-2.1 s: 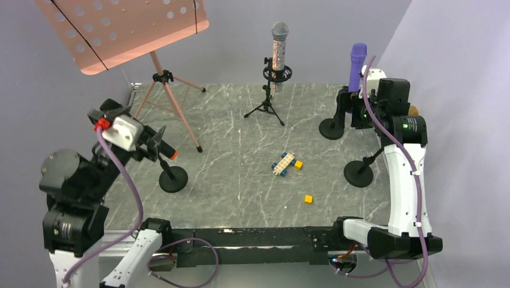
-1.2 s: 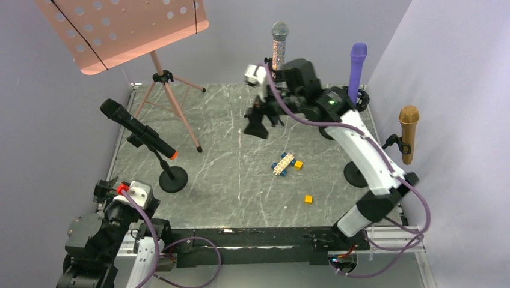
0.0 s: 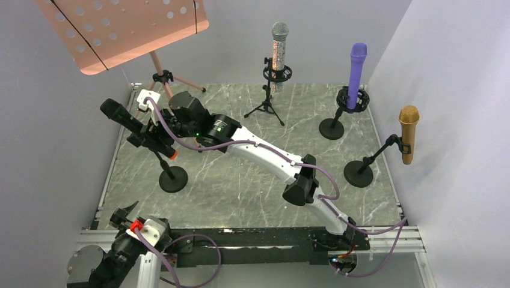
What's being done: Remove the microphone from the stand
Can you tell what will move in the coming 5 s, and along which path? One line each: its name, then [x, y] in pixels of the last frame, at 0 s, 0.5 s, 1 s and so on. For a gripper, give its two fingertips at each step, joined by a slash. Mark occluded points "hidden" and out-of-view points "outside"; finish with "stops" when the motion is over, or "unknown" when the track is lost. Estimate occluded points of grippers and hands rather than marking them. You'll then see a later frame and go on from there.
black microphone with orange tip: [137, 127] [160, 123] [211, 113] [228, 117] [240, 118] [244, 119] [243, 118] [246, 118] [247, 119] [247, 119] [247, 115]
black round-base stand with clip: [163, 162] [180, 159] [226, 150] [252, 149] stops
robot's left gripper: [139, 201]/[166, 218] [154, 188]/[178, 206] [166, 153]/[186, 172] [176, 134]/[193, 152] [185, 134]/[198, 155] [194, 134]/[204, 154] [208, 132]/[215, 153] [231, 121]/[236, 143] [238, 116]/[241, 139] [242, 125]/[244, 142] [244, 130]/[245, 137]
robot's right gripper: [142, 145]/[149, 130] [162, 140]/[165, 127] [222, 126]/[224, 114] [232, 130]/[233, 118] [240, 135]/[241, 123] [238, 129]/[241, 108] [235, 117]/[239, 99] [234, 115]/[235, 106] stops

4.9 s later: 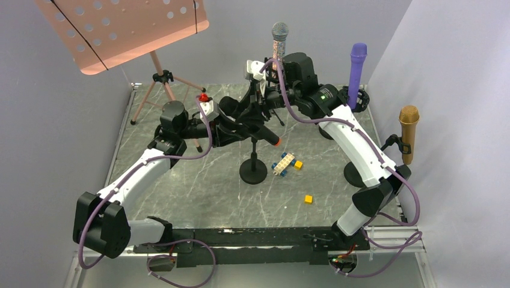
black microphone with orange tip: [249, 120] [237, 76] [241, 72] [234, 67] [229, 70] [185, 93] [150, 165] hidden hidden hidden [135, 184]
robot's left gripper: [244, 130]/[244, 136] [244, 127]/[245, 137] [238, 93]/[244, 117] [237, 74]/[246, 94] [239, 76]/[243, 83] [199, 83]/[208, 91] [152, 164]/[160, 168] [132, 190]/[141, 191] [130, 190]/[139, 191] [128, 187]/[141, 189] [126, 186]/[143, 187]
robot's right gripper: [235, 119]/[236, 109] [227, 71]/[229, 58] [232, 67]/[236, 55] [225, 60]/[228, 49] [220, 65]/[222, 54] [235, 110]/[242, 83] [259, 111]/[272, 84] [257, 111]/[268, 85] [261, 121]/[269, 93] [263, 126]/[270, 98] [262, 130]/[266, 101]

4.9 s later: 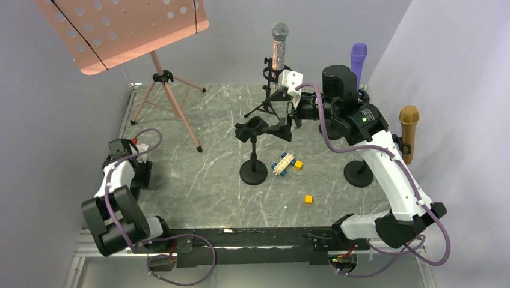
black round-base stand with clip: [253, 153] [253, 153] [253, 153] [252, 152] [261, 155] [273, 160] [281, 162] [283, 162] [272, 160] [251, 157] [244, 157]
toy brick car with blue wheels: [284, 164] [284, 164] [284, 164] [284, 164] [286, 162] [290, 160] stops
robot's left gripper: [127, 186]/[143, 188] [145, 162]/[162, 168] [172, 150]/[185, 160] [189, 148]/[199, 159] [217, 153]/[222, 170] [259, 155]/[261, 171] [280, 159]/[282, 172] [285, 163]/[285, 166] [257, 154]/[259, 158] [236, 158]/[237, 162] [237, 160]/[241, 174]
robot's right gripper: [262, 130]/[267, 100] [237, 133]/[238, 104] [242, 134]/[245, 109] [246, 133]/[248, 119] [264, 142]/[265, 130] [282, 149]/[283, 136] [283, 146]/[285, 134] [284, 143]/[287, 132] [271, 129]/[276, 119] [260, 130]/[267, 125] [260, 134]/[266, 127]

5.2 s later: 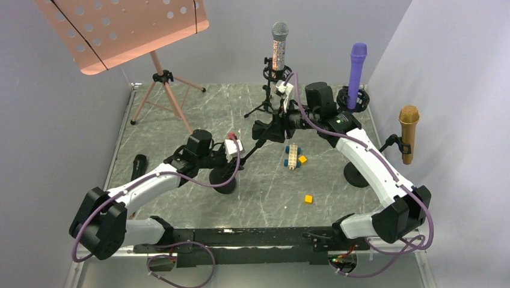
robot's left gripper: [243, 164]/[243, 166] [240, 164]/[241, 168] [238, 157]/[241, 173] [242, 161]/[243, 166] [239, 157]/[242, 162] [231, 145]/[236, 162] [242, 171]/[242, 174] [235, 155]/[236, 156] [231, 149]/[237, 162] [236, 161]/[238, 173] [243, 165]/[243, 167]
robot's right gripper: [261, 136]/[266, 129] [261, 140]/[263, 132] [263, 145]/[264, 136] [263, 145]/[265, 136] [264, 138]/[270, 137] [267, 145]/[271, 139] [266, 148]/[268, 140] [266, 135]/[272, 132] stops

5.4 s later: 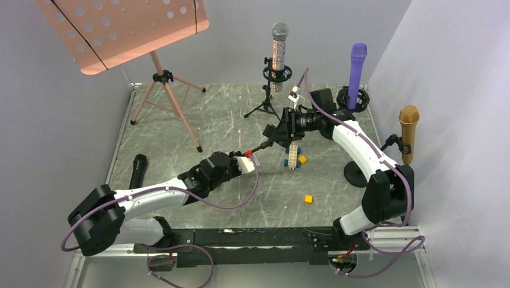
black round-base stand with clip: [243, 156] [241, 160] [239, 165] [238, 163] [238, 162] [237, 163] [238, 162] [240, 157] [250, 152] [258, 152] [254, 164]
robot's left gripper: [237, 156]/[239, 160] [232, 143]/[237, 159] [238, 166]/[238, 175] [237, 167]/[238, 171] [236, 159]/[242, 174] [238, 155]/[237, 168] [238, 170]/[238, 172] [237, 156]/[239, 159] [242, 142]/[250, 161] [229, 150]/[236, 169] [223, 151]/[231, 169]
robot's right gripper: [270, 139]/[276, 139] [270, 140]/[274, 138] [268, 147]/[271, 141] [267, 144]/[271, 140] [265, 140]/[270, 139] [265, 141]/[269, 137] [264, 142]/[268, 138] [264, 131]/[269, 130] [267, 116]/[273, 112] [255, 134]/[259, 124] [245, 141]/[248, 131]

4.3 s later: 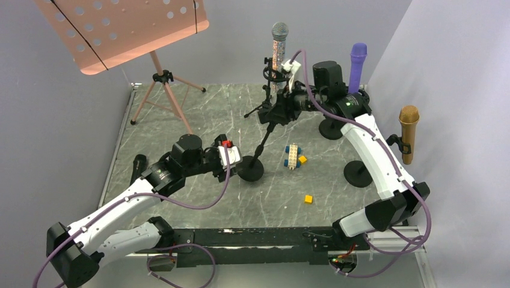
black round-base stand with clip: [261, 146] [255, 160] [255, 166] [250, 162] [238, 142] [228, 132] [228, 136] stops
robot's left gripper: [236, 147]/[242, 167] [224, 151]/[231, 169] [223, 152]/[230, 169] [213, 146]/[224, 163] [182, 145]/[198, 153] [183, 146]/[198, 152] [187, 146]/[201, 153] [192, 147]/[205, 154] [197, 132]/[209, 141] [200, 129]/[211, 139] [200, 127]/[212, 138]
robot's right gripper: [265, 117]/[271, 109] [246, 138]/[249, 128] [250, 157]/[252, 148] [241, 147]/[246, 139] [222, 121]/[229, 114] [215, 112]/[222, 105] [213, 120]/[225, 105] [243, 88]/[262, 67] [274, 61]/[295, 53] [266, 59]/[284, 52] [269, 63]/[276, 59]

